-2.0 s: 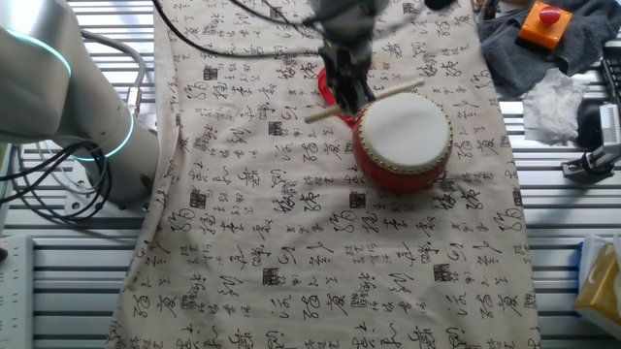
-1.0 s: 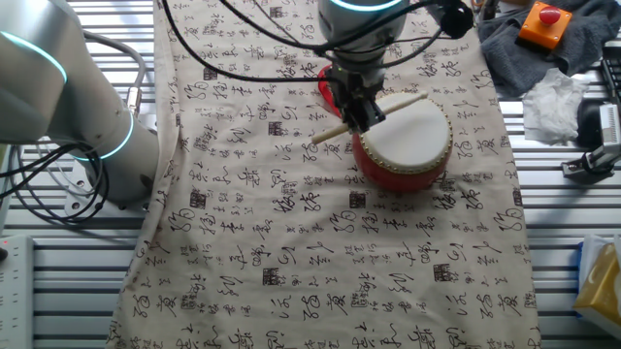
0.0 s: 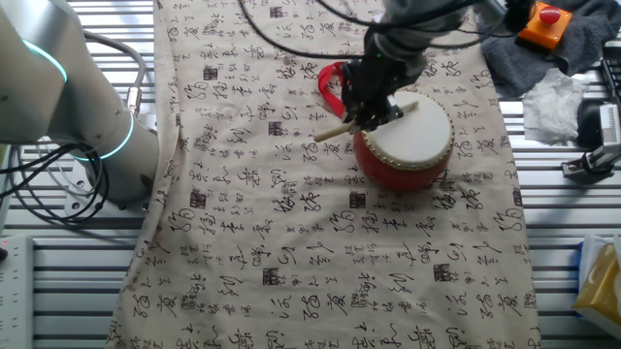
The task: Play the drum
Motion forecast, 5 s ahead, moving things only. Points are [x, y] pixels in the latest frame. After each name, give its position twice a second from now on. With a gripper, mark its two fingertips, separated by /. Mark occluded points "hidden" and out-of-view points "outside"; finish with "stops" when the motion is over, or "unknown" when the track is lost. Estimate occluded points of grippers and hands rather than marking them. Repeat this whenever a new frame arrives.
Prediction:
wooden drumstick: [367, 121] [364, 117] [368, 111] [377, 85] [386, 58] [388, 37] [385, 20] [381, 10] stops
gripper: [348, 123]/[352, 128] [346, 120]/[350, 126] [346, 118]/[350, 123] [350, 102]/[352, 108] [362, 65]/[364, 70] [366, 35]/[367, 40] [360, 21]/[361, 26] [357, 10]/[357, 15] stops

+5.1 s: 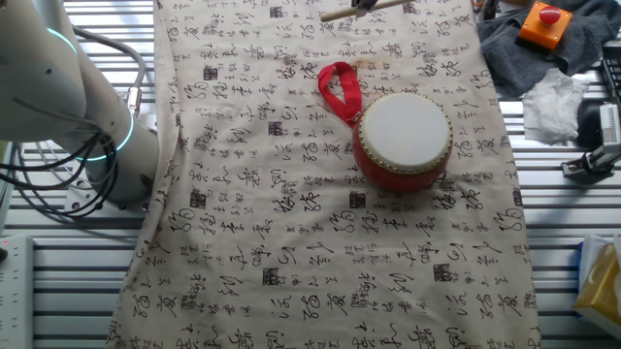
wooden drumstick: [378, 7] hidden hidden [369, 0] [372, 4] [375, 7] [377, 12] [375, 16] [374, 21] stops
gripper: [355, 11]/[358, 15] outside outside [357, 0]/[358, 4] [357, 9]/[358, 13] [357, 11]/[358, 15] [357, 15]/[357, 19] [355, 21]/[355, 25] [354, 25]/[354, 29] stops

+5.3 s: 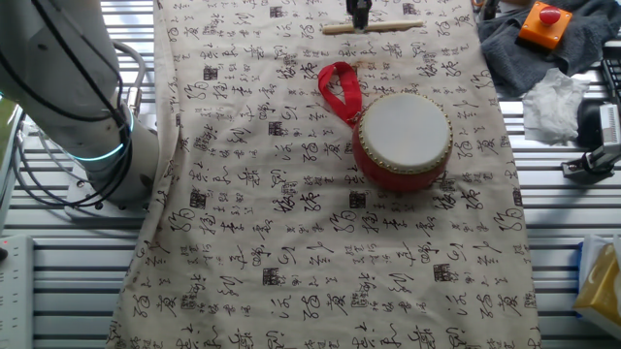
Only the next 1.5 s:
gripper: [353, 13]/[358, 30] outside/[360, 10] outside outside

